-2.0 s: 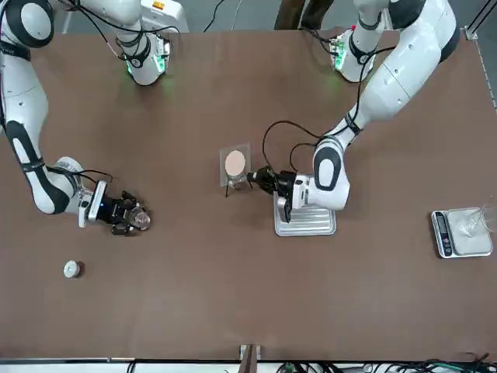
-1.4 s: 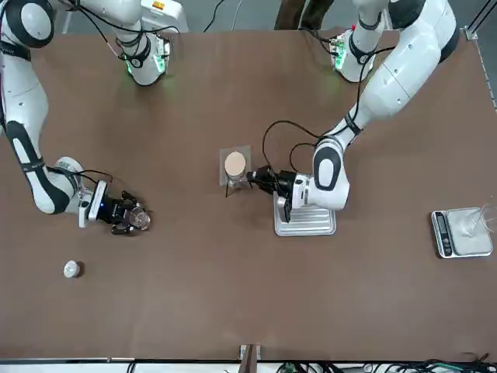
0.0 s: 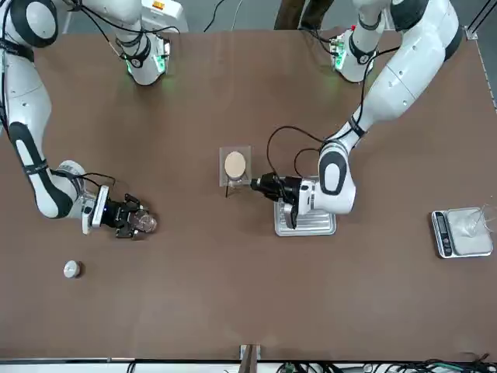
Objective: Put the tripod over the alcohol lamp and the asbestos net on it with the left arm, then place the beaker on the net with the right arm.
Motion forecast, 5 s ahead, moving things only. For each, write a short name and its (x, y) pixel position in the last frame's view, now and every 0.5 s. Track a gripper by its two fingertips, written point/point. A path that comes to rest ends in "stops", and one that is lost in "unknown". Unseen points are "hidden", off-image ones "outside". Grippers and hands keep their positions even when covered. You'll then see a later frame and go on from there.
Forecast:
small glass beaker: (145, 222) (148, 226) (156, 227) (173, 217) (196, 201) (214, 186) (226, 166) (231, 156) (232, 154) stops
left gripper: (150, 213)/(144, 232) (153, 216)/(148, 236) (162, 217)/(157, 238) (179, 207)/(174, 230) (203, 190)/(199, 214) (221, 175)/(218, 199) (230, 156)/(229, 178) (235, 145)/(235, 168) (236, 143)/(235, 165) stops
right gripper: (251, 182)/(252, 187) (252, 185)/(253, 191) (280, 201)/(282, 207) (317, 210)/(319, 216) (348, 204)/(350, 210) (371, 195)/(374, 201) (385, 186)/(398, 193) (393, 177)/(417, 184) (408, 167)/(436, 175) (404, 173)/(433, 176) (408, 173)/(440, 175)

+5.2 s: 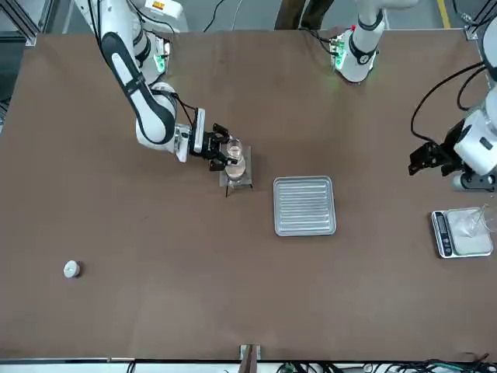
left gripper: (237, 141)/(237, 162) (238, 142)/(238, 164) (238, 145)/(238, 166) (238, 145)/(237, 167) (238, 143)/(235, 169) (234, 144)/(229, 174) (227, 147)/(221, 178) (221, 151)/(212, 183) (187, 171)/(174, 201) (153, 191)/(137, 220) (120, 211)/(98, 241)
right gripper: (409, 173)/(443, 175) (425, 156)/(461, 158) (423, 162)/(459, 163) (421, 163)/(456, 165) stops

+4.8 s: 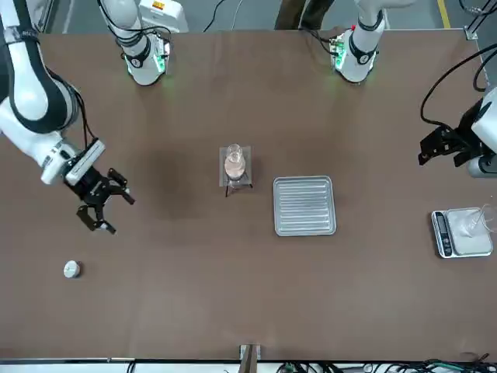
left gripper: (133, 203)/(114, 232) (102, 223)/(74, 256) (74, 248)/(42, 269) (71, 250)/(43, 257) (77, 242)/(49, 245) (80, 236)/(51, 238) (70, 222)/(39, 218) (70, 189)/(36, 184) (80, 167)/(45, 163) (85, 176)/(50, 171) (85, 175)/(50, 172)

